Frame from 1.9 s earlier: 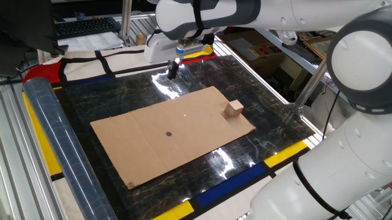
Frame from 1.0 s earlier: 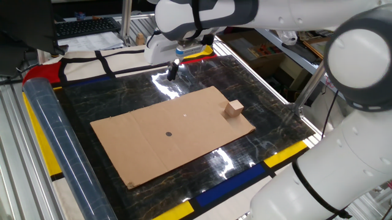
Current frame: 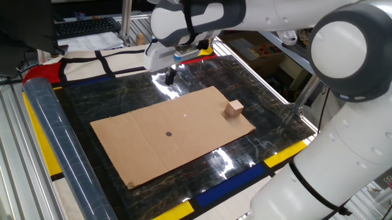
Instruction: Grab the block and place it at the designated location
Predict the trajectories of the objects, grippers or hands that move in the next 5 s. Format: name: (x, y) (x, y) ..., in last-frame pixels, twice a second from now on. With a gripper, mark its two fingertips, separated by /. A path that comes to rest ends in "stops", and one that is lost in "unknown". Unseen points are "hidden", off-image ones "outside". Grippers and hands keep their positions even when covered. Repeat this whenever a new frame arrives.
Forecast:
robot gripper: (171, 83)/(167, 84) (175, 84)/(171, 86) (179, 84)/(176, 86) (181, 86)/(178, 87) (182, 88)/(179, 88) (184, 89)/(180, 90) (187, 90)/(184, 91) (193, 90)/(189, 91) (201, 90)/(197, 92) (203, 95)/(200, 97) (205, 96)/(202, 97)

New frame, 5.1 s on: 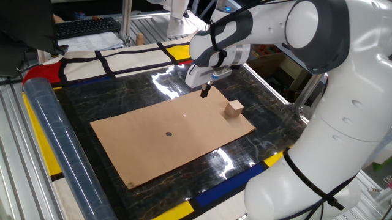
robot gripper: (206, 96)/(202, 97) (206, 96)/(202, 97) (207, 96)/(203, 97) (207, 96)/(203, 97) (209, 96)/(205, 97) (214, 94)/(211, 95) (223, 89)/(219, 91) (233, 95)/(230, 96) (234, 97)/(230, 98) (234, 100)/(231, 101) (235, 102)/(231, 103)

